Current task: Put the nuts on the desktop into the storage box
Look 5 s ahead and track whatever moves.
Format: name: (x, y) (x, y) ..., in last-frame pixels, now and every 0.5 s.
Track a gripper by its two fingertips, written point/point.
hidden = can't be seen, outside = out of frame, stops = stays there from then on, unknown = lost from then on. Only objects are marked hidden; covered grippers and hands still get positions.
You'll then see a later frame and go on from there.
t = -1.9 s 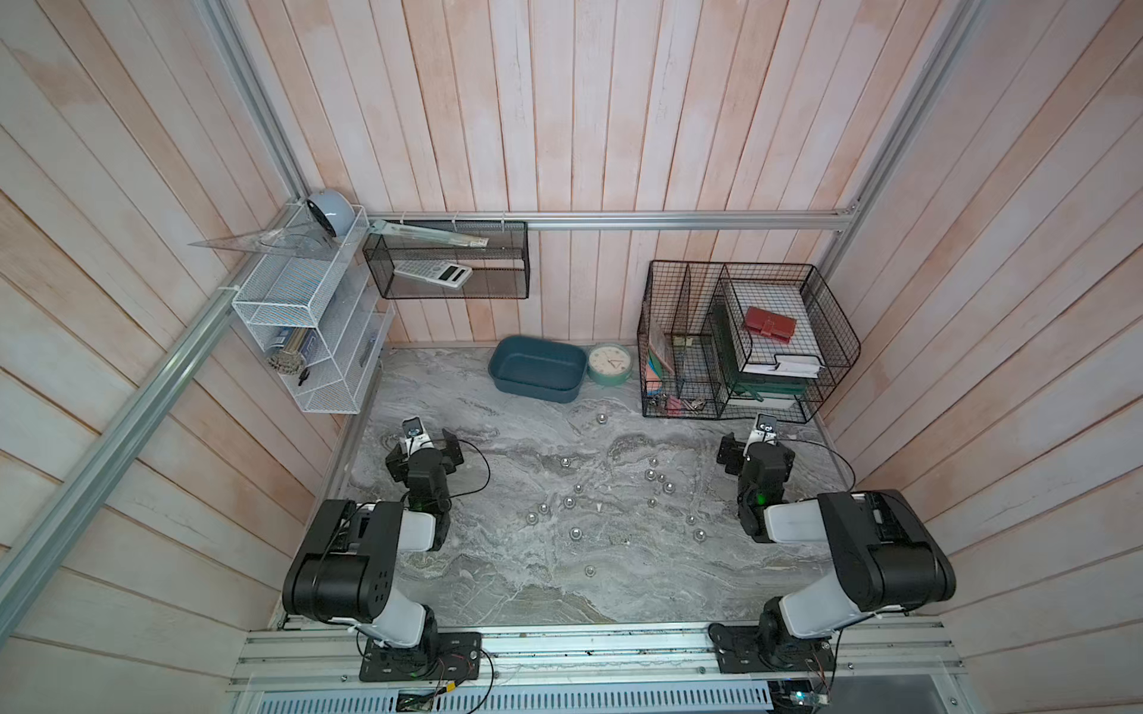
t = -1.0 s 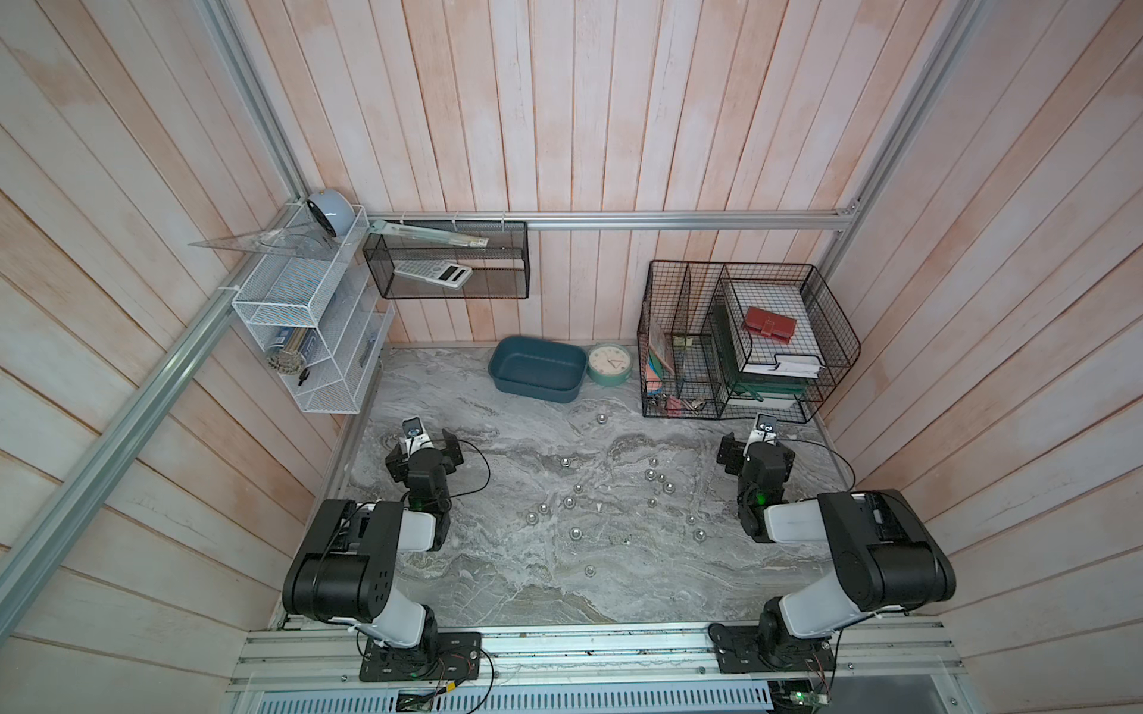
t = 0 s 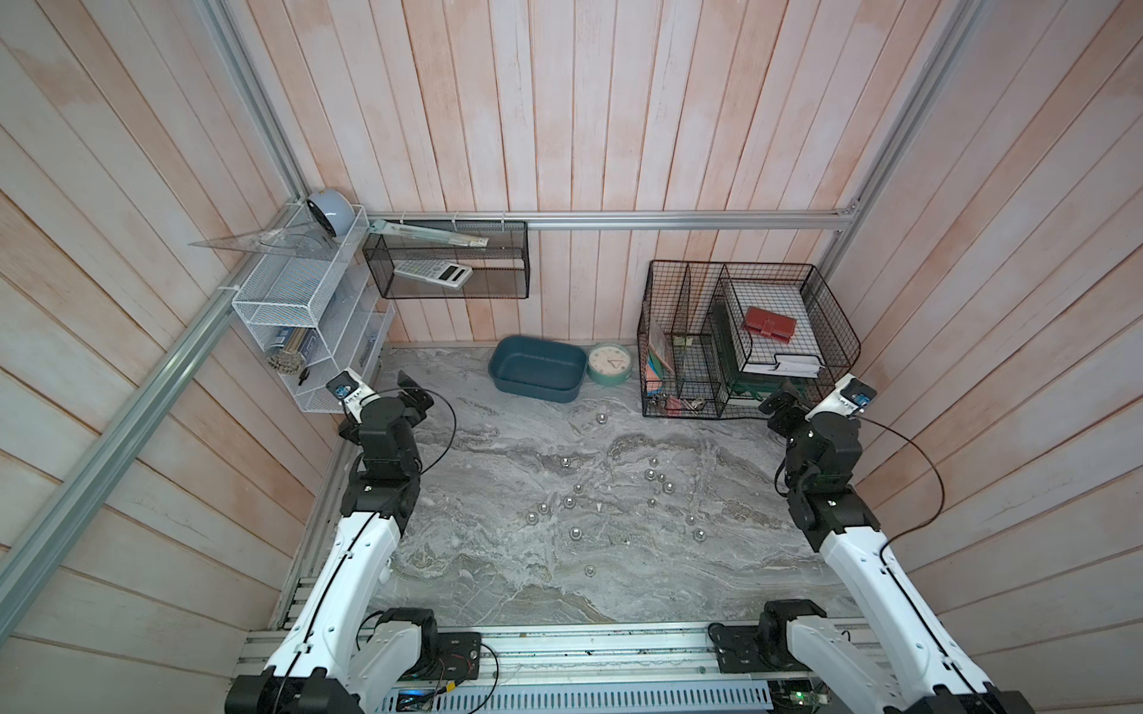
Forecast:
teal storage box: (538, 368) (538, 368) (538, 368) (538, 368) (538, 368) (530, 375) (521, 391) (505, 427) (493, 455) stops
robot's left gripper: (363, 407)/(405, 376) (422, 430)/(460, 405) (445, 408)/(482, 385) (472, 366)/(504, 355) (477, 372)/(500, 367) (476, 403)/(494, 399) (467, 429)/(484, 423) (453, 468)/(468, 462) (440, 505)/(462, 492) (444, 461)/(485, 438) (497, 452)/(540, 441)
robot's right gripper: (782, 378)/(824, 404) (707, 400)/(743, 419) (676, 402)/(709, 420) (661, 395)/(695, 410) (661, 396)/(697, 411) (655, 399)/(691, 414) (647, 398)/(682, 412) (639, 400)/(673, 413) (624, 404)/(658, 415) (633, 424)/(671, 429) (648, 459)/(689, 462)

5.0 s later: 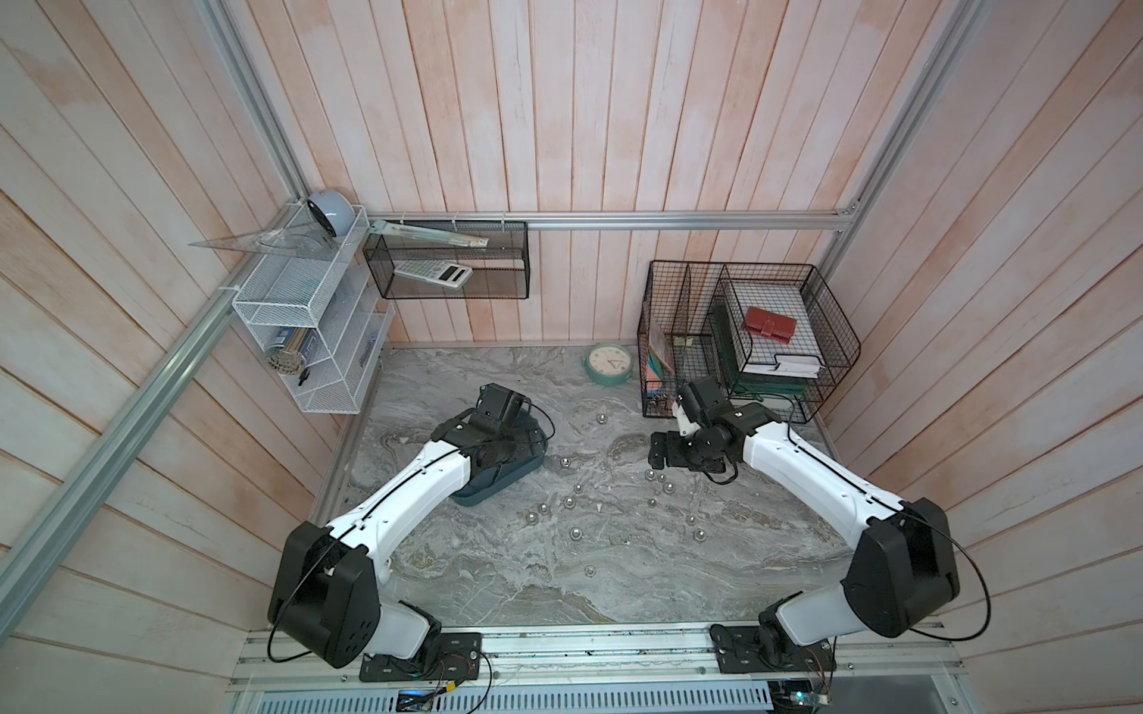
robot's left gripper: (497, 452)/(540, 441) (538, 463)/(570, 459) (548, 458)/(572, 456) (551, 460)/(573, 459) (552, 461)/(572, 460) (557, 462)/(567, 462) (556, 457)/(565, 457) (507, 420)/(516, 418) (491, 429)/(500, 427) (495, 424)/(506, 421) (486, 415)/(512, 407)
robot's right gripper: (648, 459)/(689, 462) (644, 456)/(684, 459) (645, 454)/(685, 457) (645, 457)/(684, 460) (645, 458)/(685, 462) (645, 459)/(685, 462) (641, 454)/(680, 458) (615, 444)/(651, 441) stops

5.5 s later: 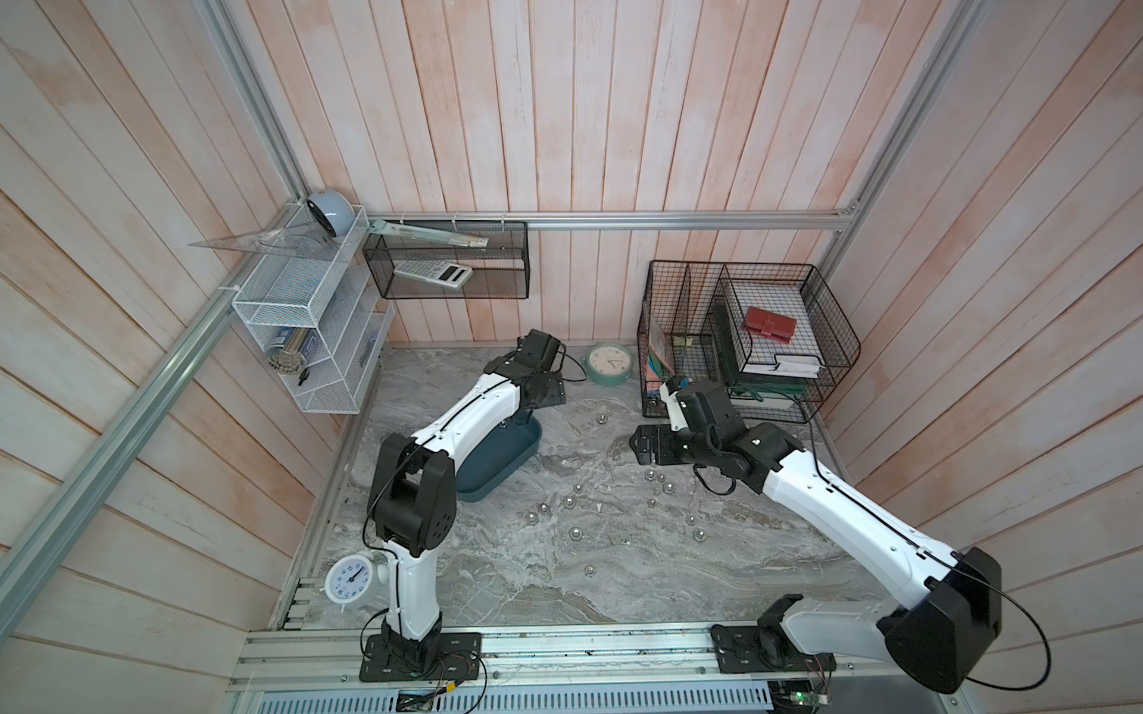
robot's left gripper: (526, 397)/(559, 391) (563, 397)/(594, 396) (585, 401)/(613, 404) (589, 413)/(612, 416) (595, 417)/(609, 420) (597, 417)/(606, 419) (578, 402)/(588, 403) (517, 407)/(527, 406) (482, 429)/(492, 426) (486, 436)/(496, 434) (487, 433)/(501, 429)
robot's right gripper: (633, 442)/(673, 440) (655, 445)/(697, 448) (663, 449)/(706, 453) (664, 449)/(707, 454) (664, 449)/(707, 454) (663, 450)/(706, 455) (649, 445)/(689, 449) (607, 434)/(643, 432) (583, 427)/(618, 424) stops

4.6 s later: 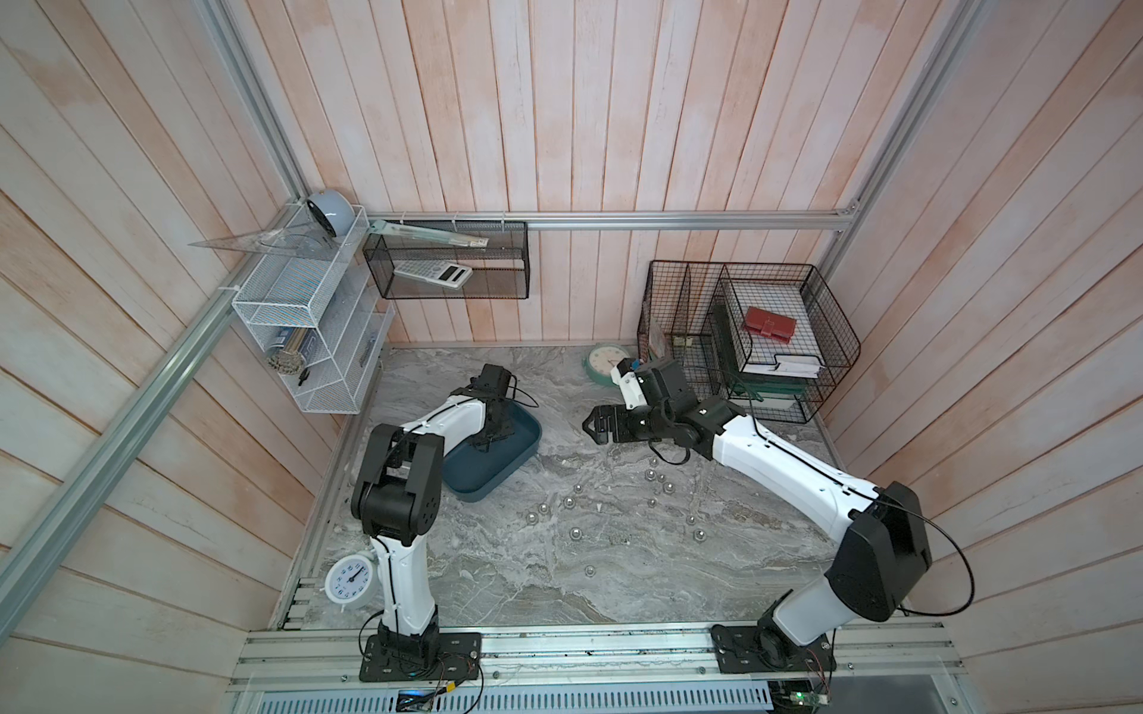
robot's left gripper: (488, 434)/(497, 432) (486, 433)/(502, 429) (493, 421)/(516, 416) (534, 447)/(558, 445) (564, 476)/(586, 476) (569, 485)/(588, 485) (573, 486)/(585, 486) (571, 487)/(580, 487) (538, 437)/(546, 436) (480, 435)/(488, 432) (473, 441)/(481, 439)
robot's right gripper: (584, 426)/(619, 424) (585, 426)/(620, 424) (590, 430)/(626, 427) (618, 452)/(655, 450) (642, 470)/(681, 469) (650, 475)/(689, 476) (650, 476)/(689, 476) (647, 476)/(686, 477) (626, 457)/(664, 456) (598, 435)/(635, 432) (592, 431)/(629, 427)

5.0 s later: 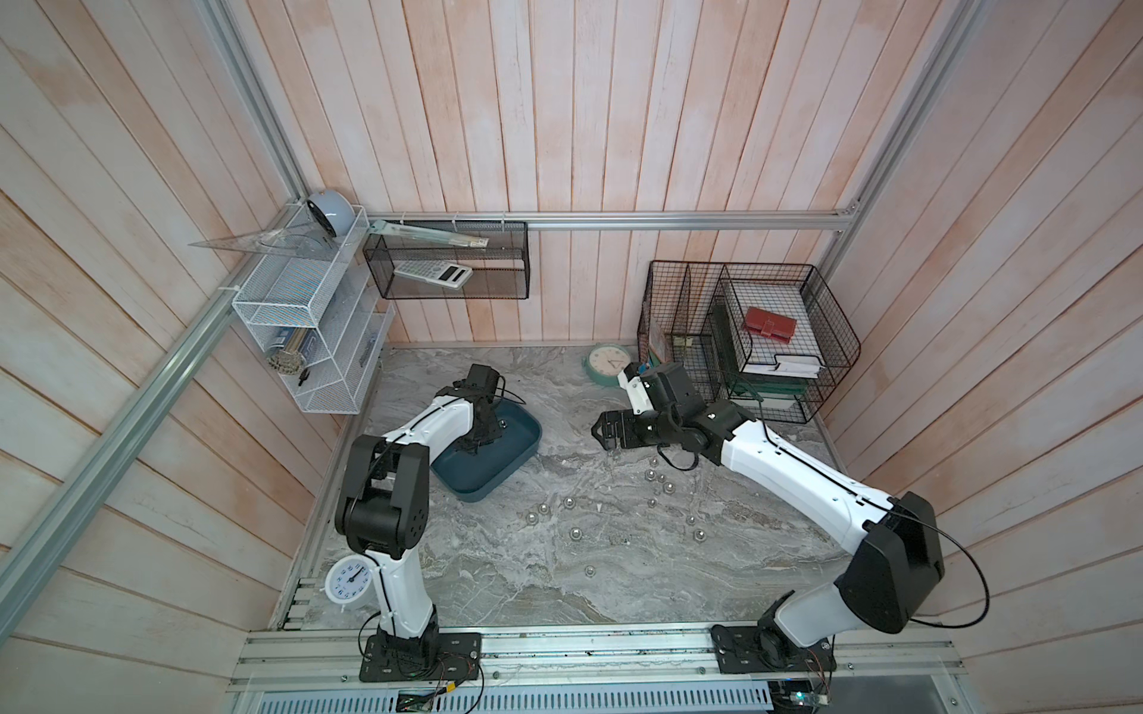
robot's left gripper: (473, 442)/(481, 439) (478, 439)/(485, 437) (474, 439)/(490, 434) (495, 444)/(516, 439) (531, 471)/(556, 468) (550, 493)/(575, 492) (561, 501)/(583, 502) (566, 502)/(579, 502) (561, 493)/(573, 493) (519, 449)/(531, 447) (469, 442)/(481, 438)
robot's right gripper: (592, 431)/(629, 427) (593, 432)/(629, 428) (593, 431)/(630, 427) (594, 442)/(630, 437) (613, 467)/(649, 463) (627, 477)/(665, 475) (628, 477)/(666, 475) (629, 480)/(667, 477) (627, 480)/(665, 477) (607, 459)/(644, 455) (588, 441)/(625, 434)

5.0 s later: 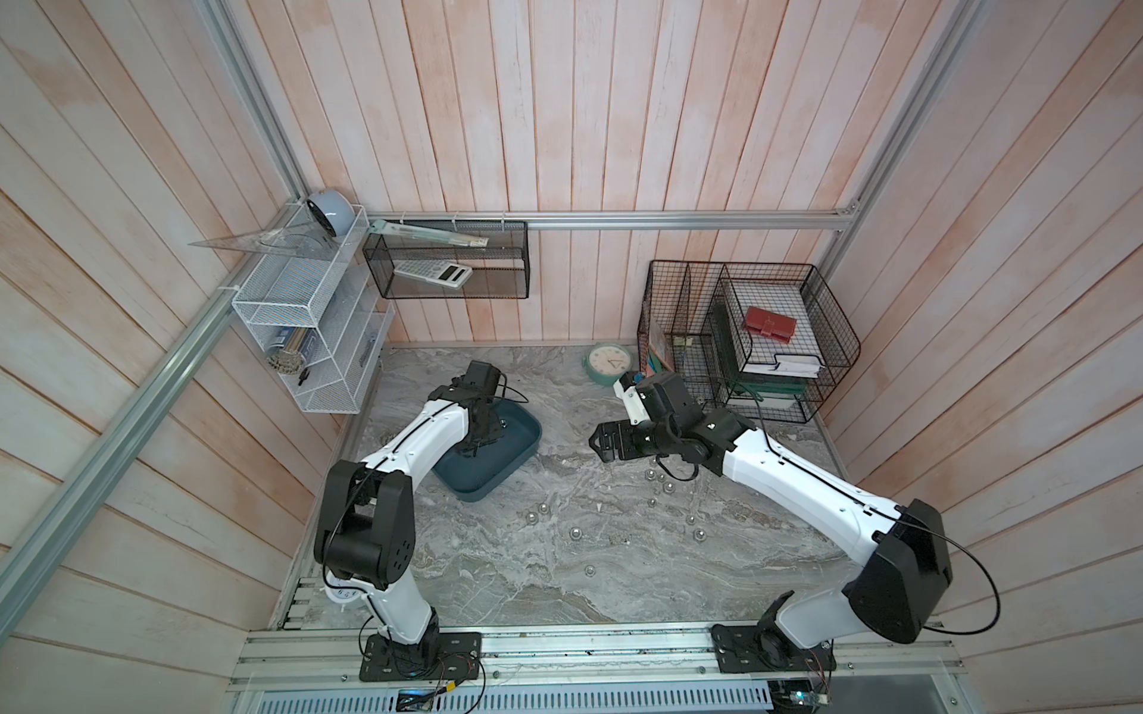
robot's left gripper: (471, 441)/(482, 438) (467, 454)/(478, 451) (470, 449)/(481, 446) (472, 443)/(485, 439) (463, 443)/(487, 435) (487, 453)/(524, 444) (505, 499)/(550, 491) (513, 521)/(546, 517) (519, 521)/(540, 519) (522, 518)/(536, 517) (520, 501)/(532, 500)
robot's right gripper: (589, 442)/(626, 435) (584, 437)/(621, 429) (586, 439)/(623, 431) (587, 439)/(624, 431) (588, 441)/(625, 434) (601, 462)/(639, 455) (610, 482)/(648, 473) (610, 488)/(649, 479) (612, 487)/(650, 478) (610, 487)/(649, 477) (604, 478)/(643, 467)

